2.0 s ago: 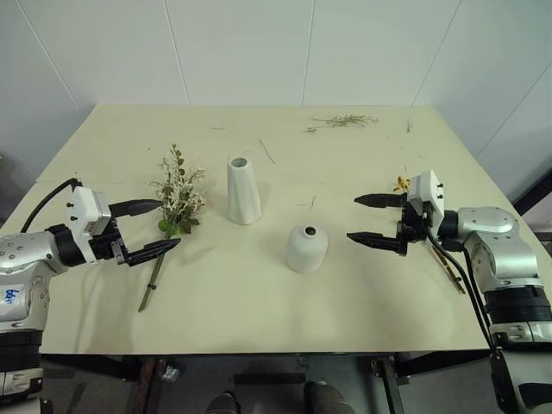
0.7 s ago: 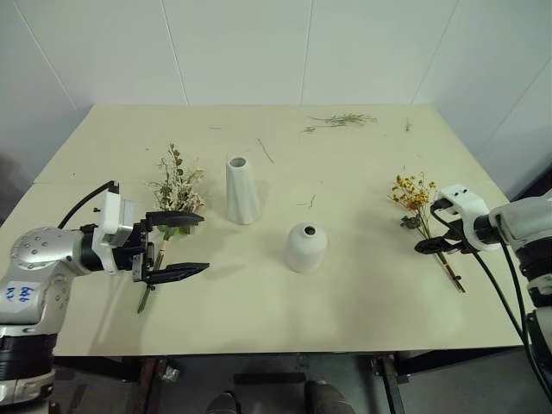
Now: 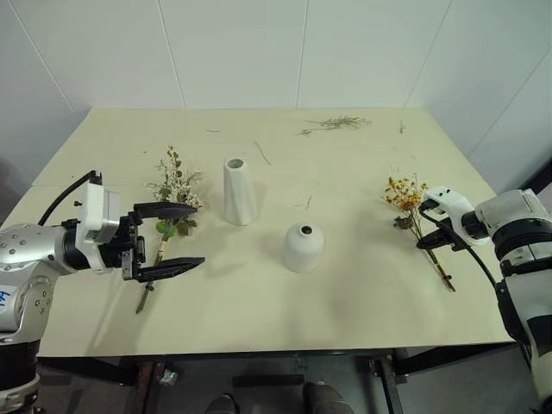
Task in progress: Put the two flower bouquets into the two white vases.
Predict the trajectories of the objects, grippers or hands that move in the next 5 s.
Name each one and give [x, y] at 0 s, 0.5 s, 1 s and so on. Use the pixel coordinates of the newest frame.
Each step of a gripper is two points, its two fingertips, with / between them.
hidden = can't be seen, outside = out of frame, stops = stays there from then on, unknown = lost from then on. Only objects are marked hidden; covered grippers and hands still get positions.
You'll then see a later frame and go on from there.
yellow flower bouquet: [417, 224] [376, 160] [364, 91] [348, 102] [361, 103] [342, 138] [332, 156] [323, 174] stops
white and pink leafy bouquet: [172, 216] [172, 216] [172, 216] [172, 216] [172, 216] [172, 216] [172, 216] [172, 216] [172, 216] [176, 212] [185, 212]
left gripper: [198, 210]/[205, 259] [197, 210]/[203, 254] [197, 201]/[207, 243] [196, 196]/[210, 235] [196, 196]/[210, 234] [196, 192]/[210, 230] [187, 195]/[203, 231] [179, 198]/[196, 232] [143, 248]/[165, 266] [176, 253]/[181, 254] [173, 256]/[178, 258]
right gripper: [418, 243]/[416, 246] [371, 193]/[370, 196] [332, 145]/[329, 150] [315, 161]/[311, 166] [326, 163]/[323, 166] [314, 185]/[311, 190] [328, 189]/[317, 207] [342, 193]/[322, 223] [376, 191]/[367, 234] [369, 189]/[361, 234] [360, 191]/[354, 240]

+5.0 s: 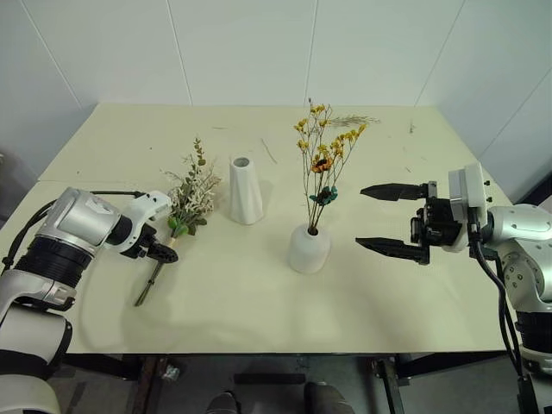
white and pink leafy bouquet: [185, 212] [181, 201] [151, 121] [131, 27] [157, 33] [183, 39] [198, 41] [204, 51] [214, 80] [211, 108] [212, 107]
left gripper: [173, 256]/[178, 258] [162, 239]/[166, 242] [158, 171]/[162, 173] [172, 72]/[178, 74] [197, 81]/[202, 83] [221, 90]/[226, 92] [236, 92]/[241, 95] [238, 101]/[244, 104] [242, 123]/[252, 130] [219, 145]/[243, 167] [193, 181]/[205, 214]
right gripper: [360, 191]/[354, 240] [357, 191]/[352, 239] [358, 189]/[350, 236] [357, 185]/[348, 231] [357, 186]/[345, 231] [357, 187]/[342, 230] [357, 187]/[341, 230] [357, 188]/[341, 231] [357, 190]/[339, 232] [354, 190]/[336, 231] [358, 192]/[341, 233]

